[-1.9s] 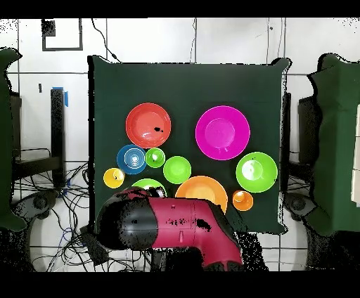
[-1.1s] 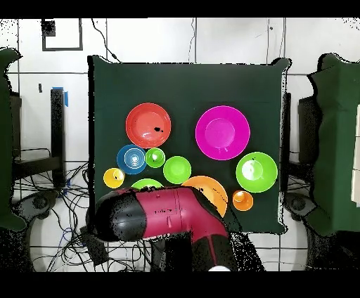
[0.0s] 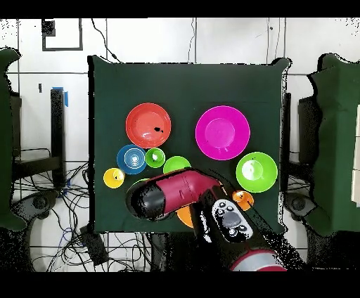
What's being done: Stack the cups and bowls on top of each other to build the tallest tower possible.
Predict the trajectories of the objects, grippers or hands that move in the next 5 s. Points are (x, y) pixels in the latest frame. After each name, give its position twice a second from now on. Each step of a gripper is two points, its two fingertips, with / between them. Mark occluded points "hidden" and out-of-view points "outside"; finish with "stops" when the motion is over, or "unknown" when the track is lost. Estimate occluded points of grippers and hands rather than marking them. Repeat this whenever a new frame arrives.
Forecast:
gripper: (151, 200)/(160, 194) (152, 198)/(161, 192) (155, 192)/(164, 186) (158, 184)/(167, 178) (160, 175)/(170, 170) (162, 170)/(171, 165) (165, 166)/(174, 161) (169, 160)/(179, 156) (177, 158)/(186, 154) (180, 155)/(190, 150) (181, 153)/(190, 149)

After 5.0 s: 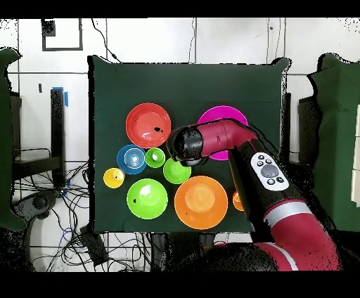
gripper: (181, 153)/(190, 148) (179, 145)/(189, 141) (180, 137)/(190, 132) (180, 132)/(190, 127) (180, 134)/(190, 129) (183, 133)/(192, 129) (185, 133)/(195, 128) stops

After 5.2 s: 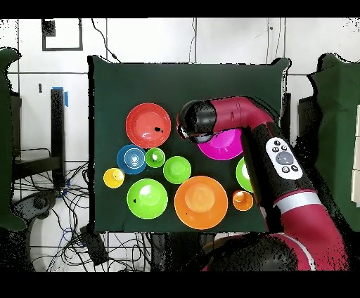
gripper: (187, 132)/(197, 127) (187, 132)/(197, 127) (187, 132)/(197, 127) (187, 132)/(197, 127) (188, 133)/(198, 128) (190, 133)/(200, 128) (192, 134)/(202, 130) (192, 135)/(202, 131) (190, 136)/(200, 131) (188, 139)/(198, 134) (186, 141)/(195, 137)

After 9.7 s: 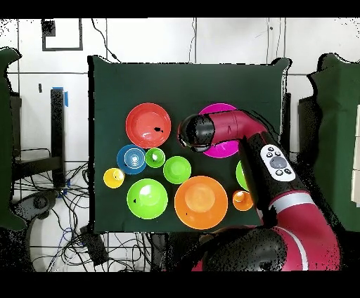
magenta bowl: (219, 130) (218, 130) (217, 130) (217, 129) (216, 127) (213, 124) (213, 121) (211, 116) (209, 119) (205, 118) (204, 118)
gripper: (189, 138)/(195, 135) (192, 135)/(193, 135) (192, 135)/(193, 134) (191, 133)/(193, 132) (190, 131)/(192, 130) (188, 128)/(189, 128) (187, 126)/(188, 126) (191, 121)/(191, 121) (189, 124)/(189, 124) (187, 127)/(187, 127) (186, 128)/(186, 128)

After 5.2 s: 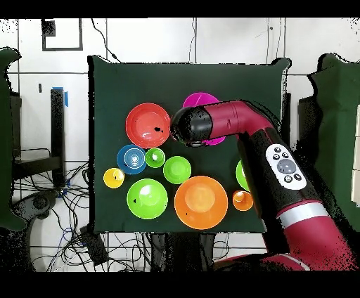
magenta bowl: (204, 119) (203, 118) (202, 118) (201, 118) (201, 118) (200, 119) (200, 119) (200, 120) (200, 121) (199, 123) (197, 127)
gripper: (186, 127)/(186, 127) (184, 127)/(184, 127) (182, 127)/(182, 127) (179, 126)/(179, 126) (179, 126)/(179, 126) (179, 127)/(179, 127) (179, 129)/(179, 129) (179, 130)/(179, 130) (181, 134)/(181, 134) (178, 143)/(187, 137) (177, 152)/(187, 146)

